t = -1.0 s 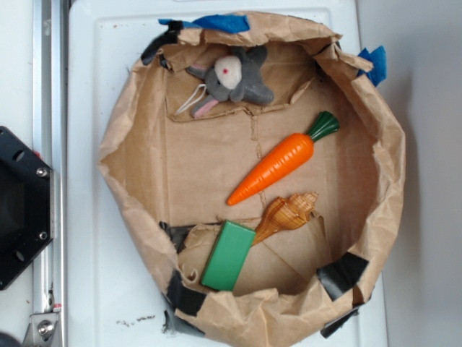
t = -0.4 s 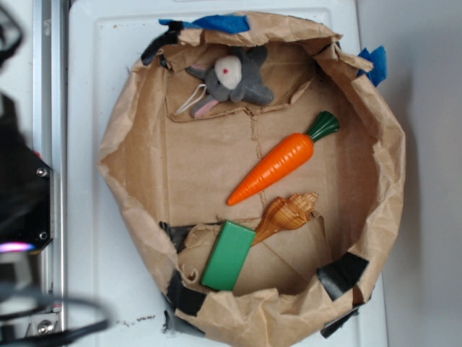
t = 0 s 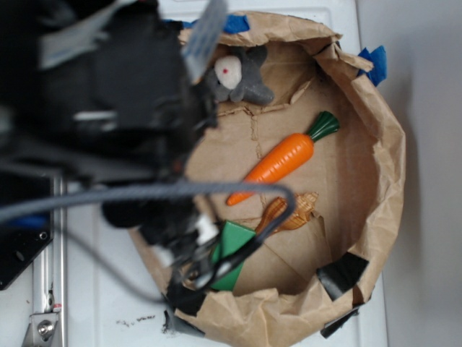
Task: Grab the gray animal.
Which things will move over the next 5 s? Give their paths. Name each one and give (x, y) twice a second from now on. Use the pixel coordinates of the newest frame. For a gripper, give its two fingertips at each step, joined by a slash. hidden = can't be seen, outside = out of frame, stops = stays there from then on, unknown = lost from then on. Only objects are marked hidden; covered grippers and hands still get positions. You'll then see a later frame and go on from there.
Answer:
robot's right gripper: (119, 125)/(174, 212) (134, 120)/(199, 197) (142, 129)/(211, 196) (167, 123)/(240, 154) (198, 87)/(265, 108) (215, 96)/(279, 120) (219, 89)/(286, 113) (199, 72)/(263, 93) (193, 56)/(257, 72) (205, 49)/(268, 64) (213, 49)/(267, 64)

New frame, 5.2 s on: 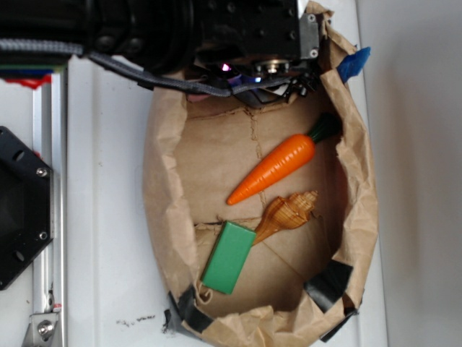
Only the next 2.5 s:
gray plush bunny: (235, 78) (232, 82) (230, 85) (227, 100) (230, 125) (239, 150)
robot's right gripper: (215, 51)/(262, 64) (211, 55)/(252, 66) (208, 58)/(248, 70) (210, 62)/(239, 72) (221, 95)/(242, 106) (235, 116)/(254, 129)

